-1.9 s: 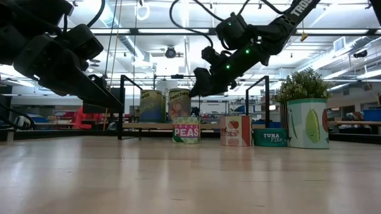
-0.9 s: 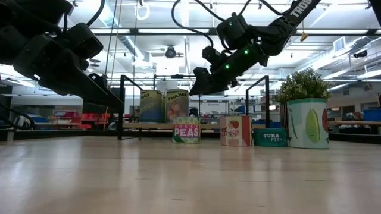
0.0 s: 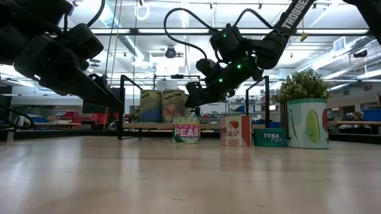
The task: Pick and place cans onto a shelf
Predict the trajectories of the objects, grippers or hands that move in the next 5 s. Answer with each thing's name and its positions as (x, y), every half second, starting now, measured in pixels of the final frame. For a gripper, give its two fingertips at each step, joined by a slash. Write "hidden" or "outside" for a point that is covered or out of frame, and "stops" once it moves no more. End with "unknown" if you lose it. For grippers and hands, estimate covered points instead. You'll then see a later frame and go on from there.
robot's right gripper: (185, 106)/(200, 104) (189, 93)/(203, 89) (199, 98)/(211, 94) (195, 101)/(207, 98) (188, 96)/(200, 94) (187, 95)/(198, 93) (186, 92)/(197, 89) (187, 100)/(196, 99) (176, 105)/(184, 105) (167, 84)/(178, 86) (163, 108)/(174, 105)

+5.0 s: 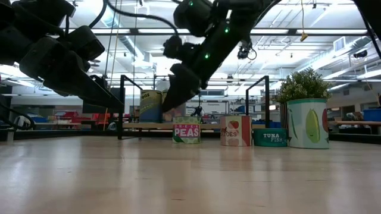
short green peas can: (186, 130) (187, 130) (189, 127) (189, 118) (195, 110) (198, 110) (199, 109) (200, 110) (200, 114) stops
robot's right gripper: (163, 111)/(174, 107) (175, 124)/(183, 118) (179, 125)/(186, 121) (179, 112)/(186, 110) (186, 104)/(191, 100) (194, 108)/(198, 105) (193, 89)/(198, 89) (192, 108)/(197, 106) (192, 110)/(197, 108) (190, 109)/(196, 107) (194, 95)/(198, 94)

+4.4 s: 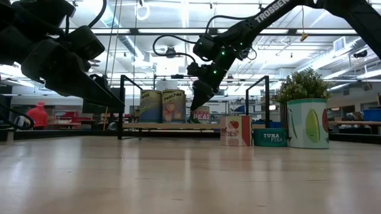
robot's left gripper: (123, 108)/(111, 100) (123, 108)/(111, 100) (117, 116)/(106, 108) (116, 118)/(106, 109) stops
robot's right gripper: (191, 110)/(196, 107) (189, 97)/(194, 95) (204, 96)/(208, 95) (212, 116)/(218, 112) (216, 106)/(226, 105) (226, 110)/(243, 112) (226, 111)/(243, 114) (227, 121)/(245, 125) (226, 123)/(243, 126) (227, 124)/(242, 124) (229, 126)/(242, 126)

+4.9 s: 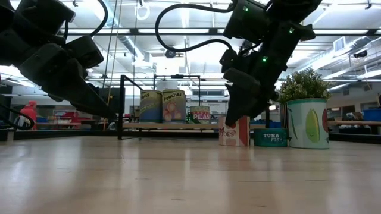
red and white diced tomatoes can: (234, 131) (219, 118) (207, 110) (202, 107) (197, 106) (200, 109) (202, 112) (202, 114) (200, 114) (197, 114) (196, 114)
robot's right gripper: (228, 125)/(242, 125) (226, 124)/(237, 123) (202, 99)/(207, 98) (193, 83)/(196, 85) (200, 102)/(200, 101) (200, 105)/(201, 106) (202, 107)/(203, 106) (213, 110)/(213, 105) (212, 109)/(215, 102) (210, 108)/(214, 101) (223, 108)/(226, 101)

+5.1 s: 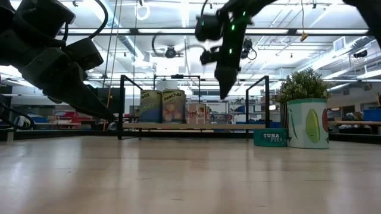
teal tuna fish can: (270, 137) (270, 137) (270, 137) (270, 137) (270, 137) (256, 137) (249, 137) stops
tall white vegetable can: (308, 124) (308, 124) (308, 124) (311, 124) (315, 124) (291, 104) (247, 63) (228, 69) (227, 92) (226, 108) (223, 109)
robot's right gripper: (223, 100)/(225, 94) (220, 83)/(223, 85) (273, 112)/(274, 111) (295, 116)/(296, 115) (321, 130)/(319, 127) (311, 121)/(308, 121) (247, 65)/(250, 70) (219, 57)/(224, 61) (226, 96)/(231, 97) (226, 112)/(231, 112) (218, 111)/(224, 112)

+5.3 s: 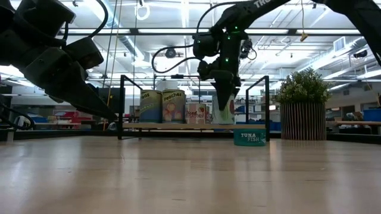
robot's right gripper: (221, 110)/(227, 110) (222, 93)/(226, 91) (236, 104)/(238, 97) (237, 107)/(238, 98) (241, 100)/(240, 91) (225, 84)/(229, 79) (206, 82)/(214, 86) (211, 96)/(219, 97) (212, 100)/(221, 100) (213, 100)/(221, 99) (210, 77)/(217, 78)

